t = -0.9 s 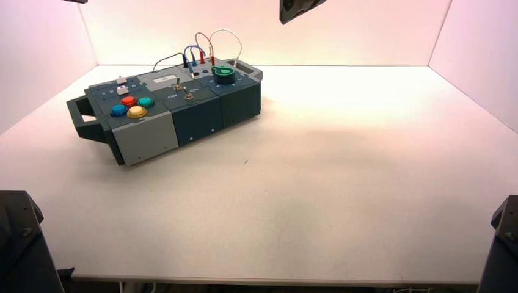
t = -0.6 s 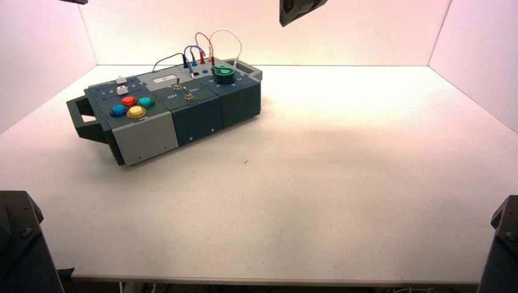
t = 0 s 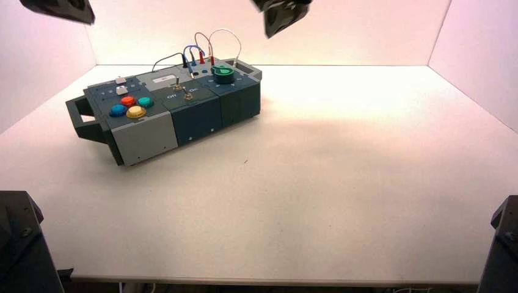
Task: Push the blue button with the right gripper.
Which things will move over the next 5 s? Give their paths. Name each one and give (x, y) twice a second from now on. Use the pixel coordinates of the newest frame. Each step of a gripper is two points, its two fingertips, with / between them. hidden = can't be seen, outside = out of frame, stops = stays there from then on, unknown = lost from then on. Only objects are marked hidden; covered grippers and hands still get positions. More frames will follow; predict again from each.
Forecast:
grey and blue control box: (170, 108) (170, 108) (170, 108) (170, 108) (170, 108) (175, 112) (198, 113) (223, 114) (241, 117) (249, 119) (249, 119)
robot's left gripper: (82, 18)/(82, 18) (80, 43)/(80, 43) (65, 43)/(65, 43) (64, 46)/(64, 46) (67, 52)/(67, 52) (68, 51)/(69, 51) (67, 47)/(67, 47) (68, 49)/(69, 49) (71, 48)/(71, 48) (80, 47)/(80, 47) (91, 51)/(91, 51)
robot's right gripper: (271, 28)/(271, 28) (251, 49)/(251, 49) (256, 59)/(257, 59) (250, 60)/(250, 60) (246, 72)/(246, 72) (256, 82)/(256, 82) (278, 90)/(279, 90) (311, 94)/(311, 94) (334, 105)/(334, 105) (345, 112)/(345, 112) (358, 81)/(359, 81)

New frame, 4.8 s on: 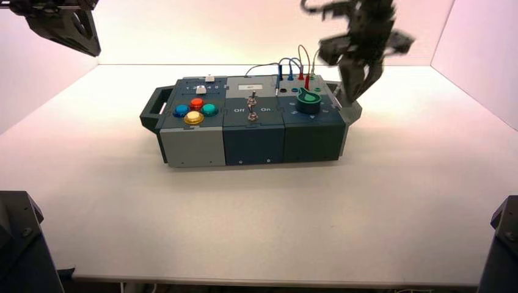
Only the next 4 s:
robot's left gripper: (88, 50)/(89, 50) (91, 50)/(91, 50) (92, 48)/(92, 48) (74, 42)/(74, 42) (61, 42)/(62, 42) (55, 36)/(56, 36) (55, 35)/(55, 35) stops
robot's right gripper: (347, 105)/(347, 105) (354, 50)/(355, 50) (277, 66)/(277, 66) (220, 62)/(220, 62) (174, 83)/(175, 82) (173, 98)/(173, 98) (170, 101)/(171, 101) (179, 107)/(180, 107) (176, 106)/(176, 106)

